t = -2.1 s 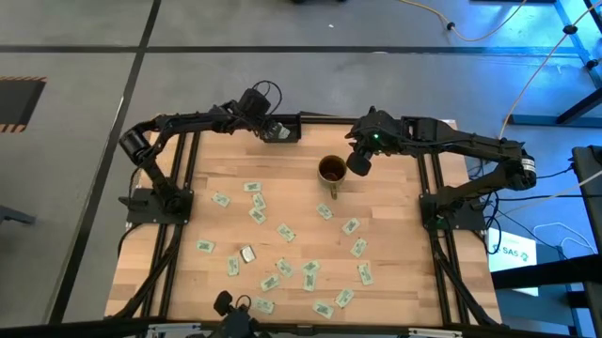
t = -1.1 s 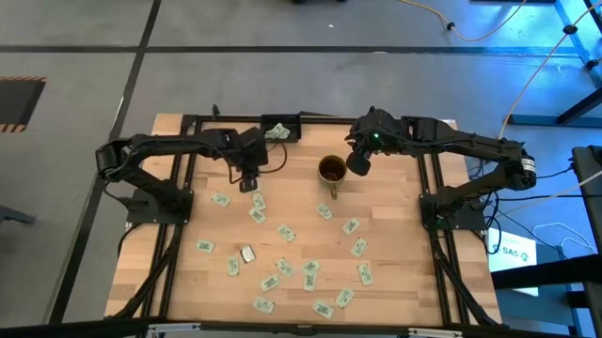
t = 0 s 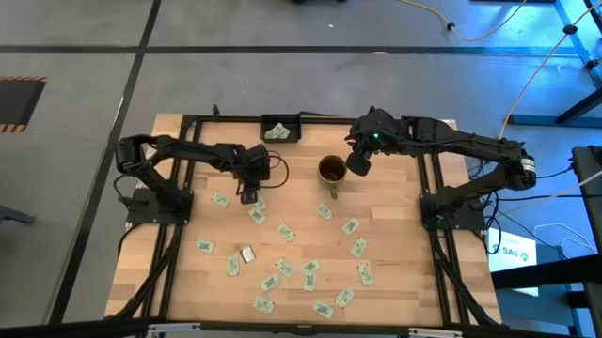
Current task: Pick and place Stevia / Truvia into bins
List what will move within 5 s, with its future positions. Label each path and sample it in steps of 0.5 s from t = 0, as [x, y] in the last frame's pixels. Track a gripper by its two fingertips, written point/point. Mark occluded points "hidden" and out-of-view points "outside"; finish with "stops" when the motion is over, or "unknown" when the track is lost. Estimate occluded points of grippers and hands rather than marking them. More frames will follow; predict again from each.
robot's left gripper: [258, 186]/[258, 190] [260, 187]/[260, 187] [286, 141]/[286, 142] [286, 128]/[286, 129] [284, 125]/[285, 127] [287, 124]/[288, 126] [270, 165]/[270, 167] [263, 188]/[263, 190] [260, 195]/[260, 199] [259, 200]/[259, 203] [260, 201]/[260, 201]

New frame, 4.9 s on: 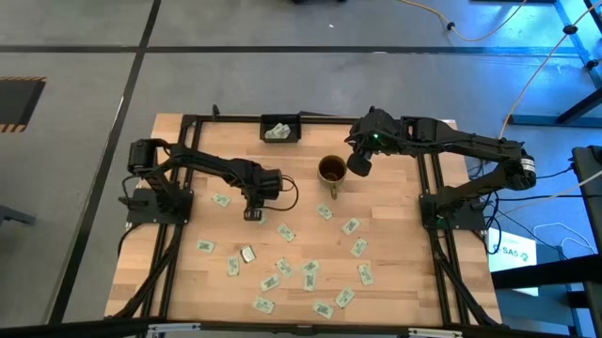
robot's left gripper: [259, 202]/[259, 203] [275, 176]/[275, 176] [283, 125]/[283, 126] [280, 130]/[280, 131] [276, 127]/[278, 130] [264, 130]/[265, 133] [246, 162]/[248, 167] [230, 193]/[231, 197] [227, 196]/[229, 199] [223, 200]/[225, 204] [225, 203]/[226, 204]

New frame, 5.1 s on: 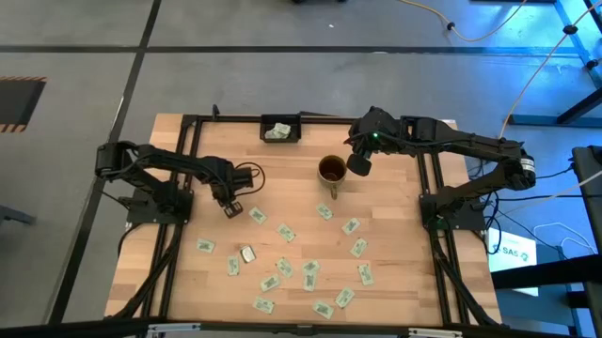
green sweetener packet: [257, 215] [257, 215] [257, 215] [257, 215] [257, 215] [257, 215] [257, 215] [257, 215] [259, 207] [266, 189] [272, 170]
robot's left gripper: [226, 203]/[226, 203] [259, 170]/[259, 170] [281, 130]/[281, 130] [282, 130]/[282, 130] [280, 129]/[281, 130] [279, 130]/[279, 132] [265, 179]/[265, 184] [256, 207]/[254, 212] [255, 210]/[255, 214] [252, 212]/[252, 214] [263, 195]/[263, 195]

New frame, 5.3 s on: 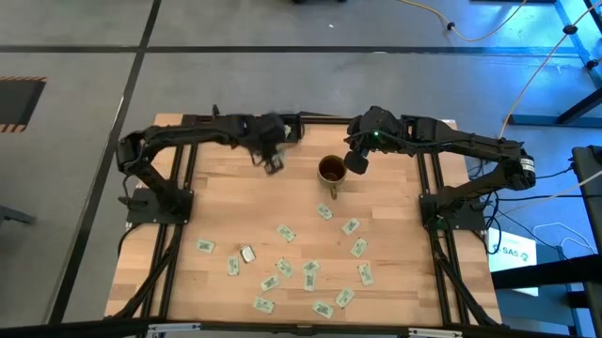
green sweetener packet: [276, 159] [277, 148] [279, 137] hidden hidden hidden [279, 131] stops
robot's left gripper: [275, 153]/[275, 153] [272, 133]/[272, 133] [269, 131]/[270, 132] [279, 124]/[281, 126] [298, 153]/[299, 156] [295, 163]/[296, 166] [291, 170]/[291, 173] [286, 171]/[286, 175] stops
robot's right gripper: [344, 141]/[348, 135] [343, 140]/[346, 133] [343, 140]/[346, 134] [343, 142]/[346, 136] [348, 154]/[350, 148] [347, 182]/[350, 176] [337, 211]/[340, 205] [339, 220]/[342, 214] [328, 218]/[331, 213] [327, 220]/[330, 216] [328, 219]/[328, 219]

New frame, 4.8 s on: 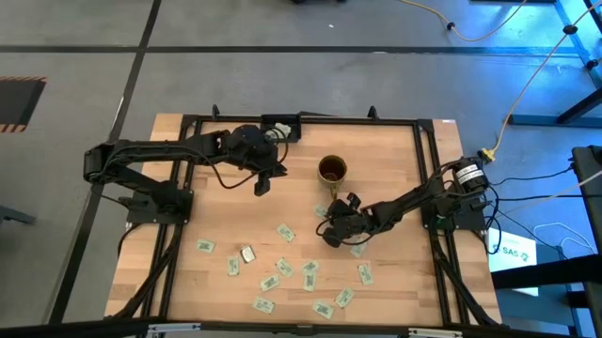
green sweetener packet: [324, 212] [321, 209] [317, 201] [314, 194] [315, 191] [314, 185] [312, 177] [299, 147] [289, 132] [283, 131] [283, 131]
robot's left gripper: [286, 171]/[286, 174] [286, 171]/[286, 174] [296, 179]/[294, 185] [305, 176]/[303, 185] [307, 181]/[304, 190] [307, 181]/[306, 186] [306, 181]/[306, 181] [296, 148]/[296, 148] [283, 128]/[283, 128] [280, 126]/[280, 126] [279, 124]/[281, 125]
robot's right gripper: [329, 219]/[329, 219] [323, 222]/[323, 221] [319, 204]/[319, 204] [320, 199]/[320, 199] [319, 194]/[319, 194] [319, 190]/[319, 190] [319, 190]/[318, 189] [325, 195]/[327, 190] [329, 204]/[331, 198] [333, 213]/[334, 208] [335, 218]/[336, 212]

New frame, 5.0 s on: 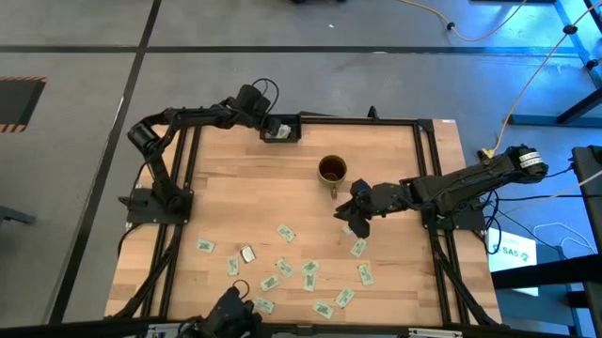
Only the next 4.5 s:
green sweetener packet: [351, 226] [351, 226] hidden hidden [350, 225] [338, 217] [328, 204] [320, 199] [310, 211] [297, 231]
robot's left gripper: [279, 125]/[281, 126] [287, 113]/[288, 115] [291, 120]/[292, 122] [294, 126]/[295, 127] [294, 126]/[295, 128] [304, 152]/[303, 156] [311, 181]/[307, 189] [309, 186]/[305, 194] [308, 190]/[304, 197] [304, 196]/[300, 203]
robot's right gripper: [334, 217]/[336, 212] [354, 227]/[355, 224] [356, 230]/[357, 227] [357, 230]/[358, 228] [358, 229]/[358, 229] [341, 223]/[341, 223] [329, 206]/[329, 206] [320, 205]/[320, 205] [310, 202]/[310, 202] [307, 203]/[307, 203]

